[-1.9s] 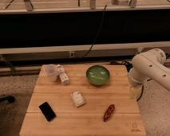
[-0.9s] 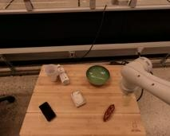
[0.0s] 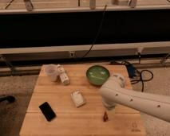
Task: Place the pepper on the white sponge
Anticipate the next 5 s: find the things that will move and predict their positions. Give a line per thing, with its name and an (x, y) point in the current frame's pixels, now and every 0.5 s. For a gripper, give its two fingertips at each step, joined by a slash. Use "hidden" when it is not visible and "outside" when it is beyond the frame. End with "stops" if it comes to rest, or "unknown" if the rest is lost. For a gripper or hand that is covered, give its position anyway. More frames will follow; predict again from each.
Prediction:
robot's right gripper: (110, 118)/(102, 99) (110, 125)/(102, 105) (107, 124)/(99, 105) (104, 123)/(95, 104) (108, 124)/(99, 106) (103, 124)/(95, 105) (103, 124)/(94, 105) (102, 123)/(93, 104) (102, 123)/(93, 104) (103, 122)/(94, 104) (106, 123)/(97, 105)

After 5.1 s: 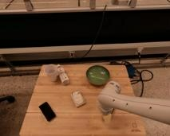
red pepper: (109, 113) (109, 113) (109, 113) (109, 113) (109, 113) (108, 112) (105, 106) (94, 102) (85, 100) (78, 102) (78, 100)
robot's right gripper: (106, 123)/(97, 105) (108, 123)/(98, 105) (113, 123)/(103, 105) (115, 123)/(104, 106) (113, 119)/(107, 110) (109, 111)/(108, 110) (107, 107)/(106, 106) (97, 101)/(96, 100) (86, 101)/(85, 100) (79, 102)/(78, 101) (82, 99)/(81, 98)

